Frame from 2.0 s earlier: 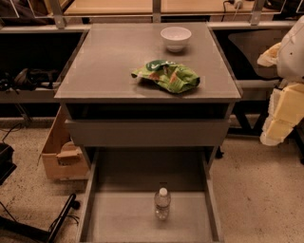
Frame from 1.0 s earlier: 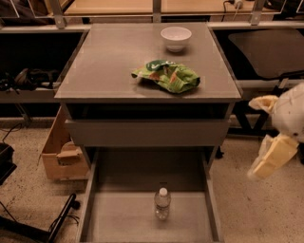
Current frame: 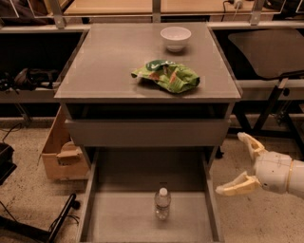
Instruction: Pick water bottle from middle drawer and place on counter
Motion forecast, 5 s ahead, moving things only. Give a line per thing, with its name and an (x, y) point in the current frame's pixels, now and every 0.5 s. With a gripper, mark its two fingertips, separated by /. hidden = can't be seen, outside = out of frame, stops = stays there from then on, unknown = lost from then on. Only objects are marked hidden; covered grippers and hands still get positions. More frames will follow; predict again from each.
clear plastic water bottle: (162, 204) (162, 204) (162, 204) (162, 204) (162, 204) (162, 204) (161, 205) (159, 206) (162, 195) (161, 167) (143, 117)
robot gripper with yellow fingers: (217, 190)/(239, 135) (211, 193)/(232, 138) (190, 201)/(210, 149) (173, 209)/(191, 160) (161, 215)/(179, 168) (156, 220)/(170, 180) (153, 217)/(164, 193) (150, 214)/(159, 195) (153, 201)/(162, 183) (151, 173)/(161, 155) (131, 123)/(142, 107)

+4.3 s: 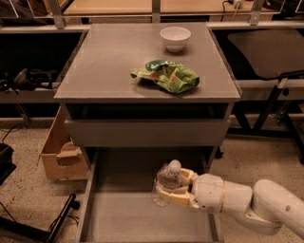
clear plastic water bottle: (167, 183) (149, 134) (131, 84) (119, 47) (103, 45) (57, 49) (49, 49) (65, 43) (79, 41) (86, 44) (91, 45)
robot gripper with yellow fingers: (157, 190)/(167, 171) (138, 140)/(148, 123) (118, 90)/(129, 75) (106, 52)/(116, 39) (89, 48)/(99, 37) (43, 50)/(55, 39) (35, 50)/(47, 40) (52, 45)/(63, 35) (66, 42)/(77, 33) (74, 45)/(84, 35) (79, 45)/(90, 36)

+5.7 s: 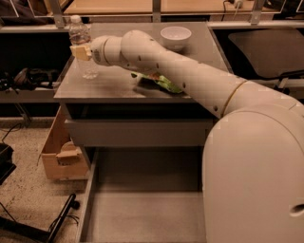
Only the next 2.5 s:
robot gripper with yellow fingers: (71, 50)/(82, 40) (71, 50)/(82, 40) (68, 52)/(82, 38) (62, 57)/(85, 34) (44, 36)/(75, 16) (29, 13)/(64, 0)

